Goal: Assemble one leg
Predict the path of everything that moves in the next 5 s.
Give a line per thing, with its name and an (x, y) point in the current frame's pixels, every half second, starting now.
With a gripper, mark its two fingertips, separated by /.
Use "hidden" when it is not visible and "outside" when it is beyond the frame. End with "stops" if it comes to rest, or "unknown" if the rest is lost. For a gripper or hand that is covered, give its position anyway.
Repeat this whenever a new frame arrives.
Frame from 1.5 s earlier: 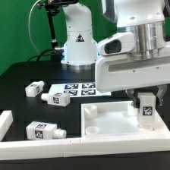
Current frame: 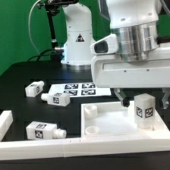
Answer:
gripper: (129, 106)/(161, 105) (128, 109)/(158, 103) (137, 107)/(151, 104) (139, 105)/(153, 106) (144, 103)/(151, 108) (130, 106)/(161, 108) (132, 107)/(164, 104) (142, 106)/(157, 105) (140, 105)/(152, 108) (142, 105)/(155, 109) (129, 108)/(161, 107)

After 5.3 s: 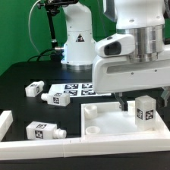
gripper: (129, 110)/(158, 105) (137, 108)/(152, 106) (139, 107)/(153, 107) (141, 104)/(150, 109) (138, 104)/(152, 111) (131, 106)/(163, 109) (129, 109)/(160, 106) (138, 108)/(152, 108) (140, 106)/(152, 109) (145, 106)/(148, 112) (147, 106)/(147, 112)

